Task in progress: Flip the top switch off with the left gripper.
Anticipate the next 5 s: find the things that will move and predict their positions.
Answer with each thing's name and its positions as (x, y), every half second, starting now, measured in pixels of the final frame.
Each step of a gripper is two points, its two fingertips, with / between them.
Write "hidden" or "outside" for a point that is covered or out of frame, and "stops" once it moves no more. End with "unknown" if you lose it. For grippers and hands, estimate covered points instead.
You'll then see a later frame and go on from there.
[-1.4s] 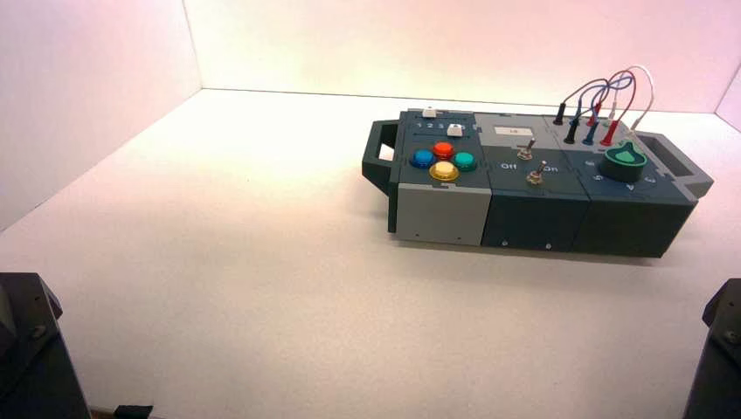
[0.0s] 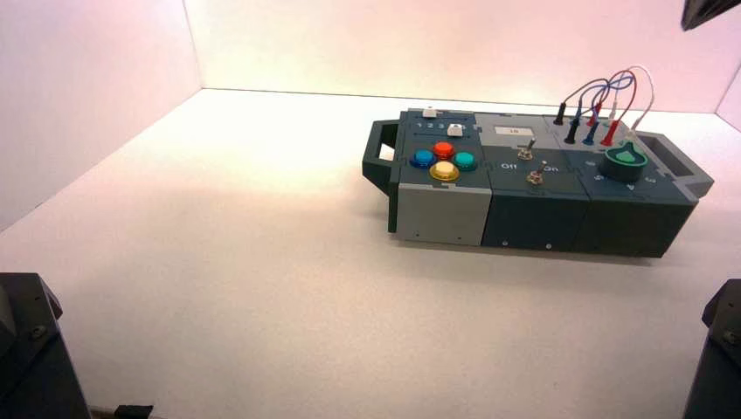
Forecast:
robot's left gripper: outside outside outside outside (533, 77)/(534, 78) (547, 105)/(548, 105) (547, 111)/(547, 111) (540, 128)/(540, 128) (545, 129)/(545, 129) (542, 138)/(543, 138) (539, 141)/(539, 141)
robot's right gripper: (703, 15)/(704, 15) (643, 74)/(644, 74) (604, 127)/(605, 127) (597, 145)/(597, 145) (596, 145)/(596, 145) (594, 144)/(594, 144) stops

